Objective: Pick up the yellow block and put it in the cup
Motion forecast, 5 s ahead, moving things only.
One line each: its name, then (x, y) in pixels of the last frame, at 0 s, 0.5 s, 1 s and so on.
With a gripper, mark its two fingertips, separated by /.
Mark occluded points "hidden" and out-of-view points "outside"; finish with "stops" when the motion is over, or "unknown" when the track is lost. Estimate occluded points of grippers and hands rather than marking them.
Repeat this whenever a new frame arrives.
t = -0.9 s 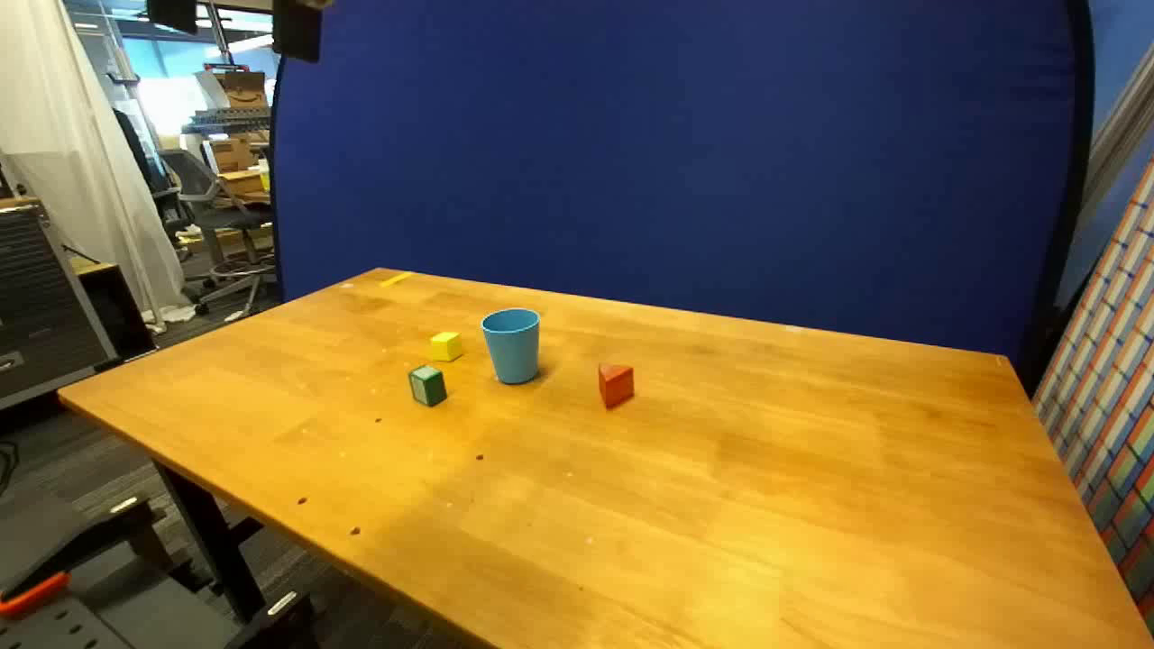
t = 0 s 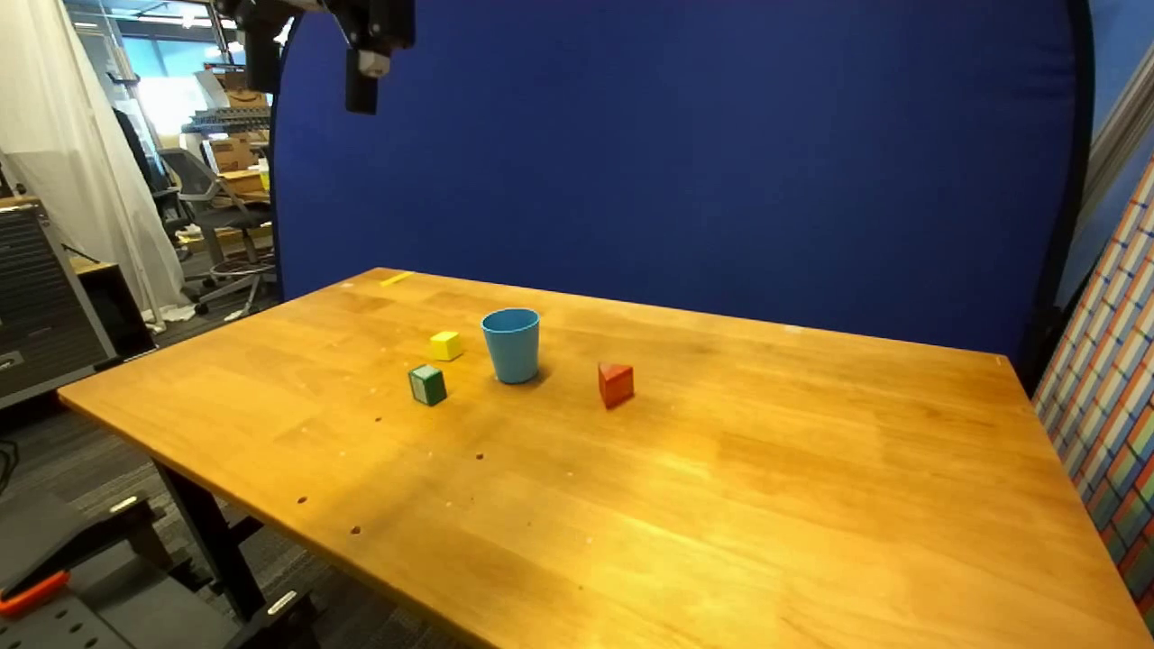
yellow block: (445, 346) (445, 346) (445, 346) (445, 346) (445, 346) (445, 346) (445, 346) (445, 346) (441, 345) (436, 343) (442, 313)
gripper: (360, 111)/(268, 94) (410, 195)/(342, 186) (488, 231)/(428, 220) (502, 248)/(446, 236) (496, 245)/(446, 236) (495, 288)/(450, 277) (478, 338)/(436, 321) (475, 356)/(438, 336) (462, 364)/(437, 347) (443, 362)/(432, 351) (455, 332)/(445, 322)

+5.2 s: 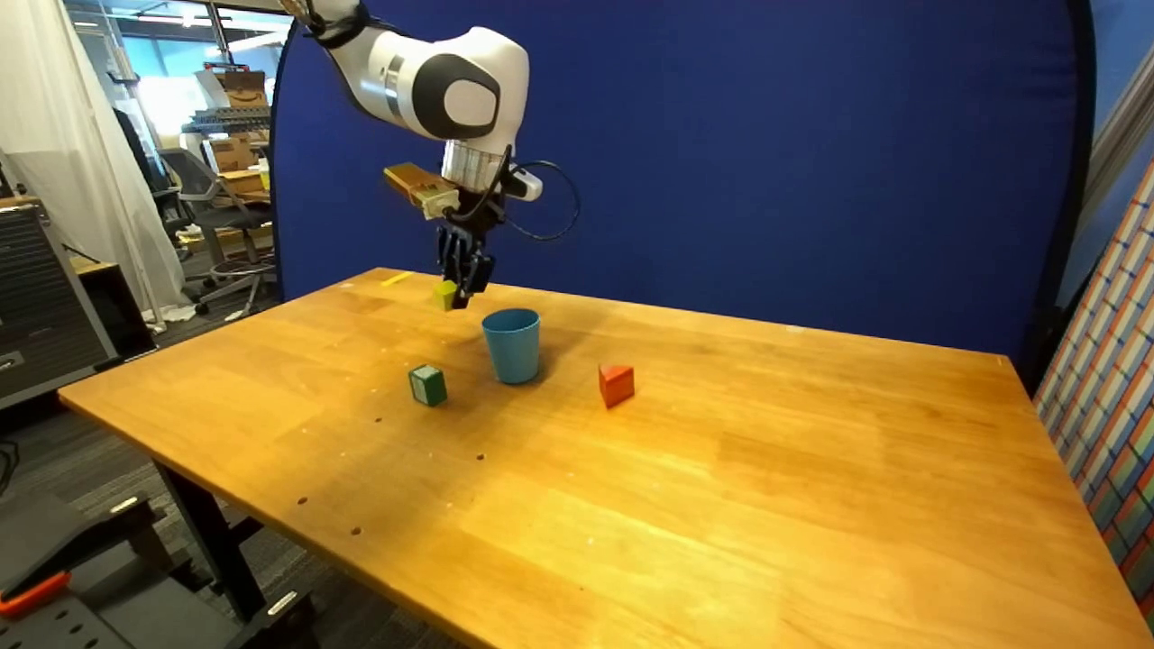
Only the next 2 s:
yellow block: (447, 296) (486, 282) (522, 290) (525, 297) hidden
gripper: (460, 311)/(450, 302) (504, 299)/(498, 289) (538, 310)/(534, 298) (532, 320)/(530, 306) (525, 325)/(523, 293)

